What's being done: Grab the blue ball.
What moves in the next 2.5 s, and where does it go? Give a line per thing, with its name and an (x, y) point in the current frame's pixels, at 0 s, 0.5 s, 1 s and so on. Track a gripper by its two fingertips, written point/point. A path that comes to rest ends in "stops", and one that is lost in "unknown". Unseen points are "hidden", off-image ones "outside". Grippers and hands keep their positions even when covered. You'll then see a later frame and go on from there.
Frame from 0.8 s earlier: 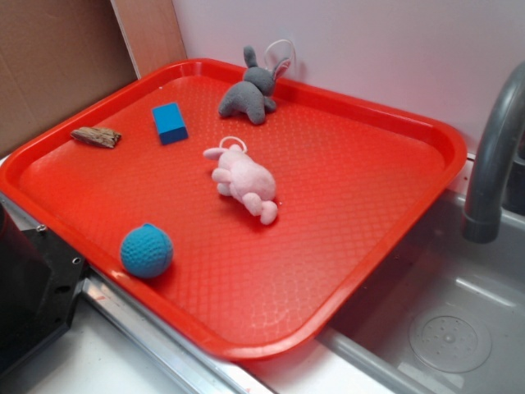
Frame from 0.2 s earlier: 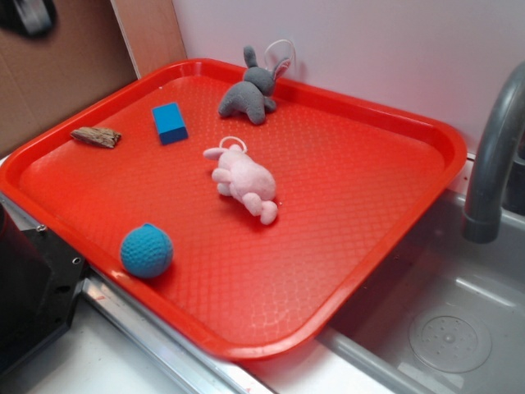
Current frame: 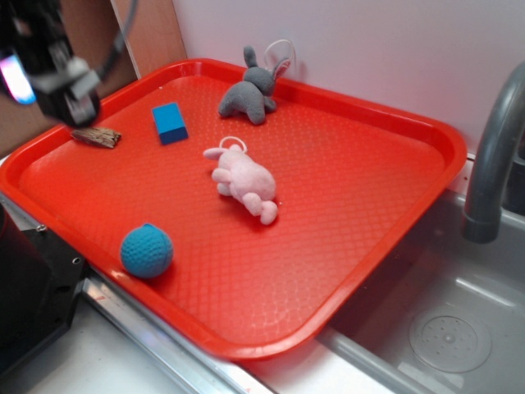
blue crocheted ball: (146, 251) (148, 254) (131, 225) (87, 147) hidden hidden
robot's right gripper: (32, 106)/(80, 123) (107, 225)/(157, 247) (134, 254)/(174, 282) (94, 167)/(122, 182) outside/(50, 3) outside

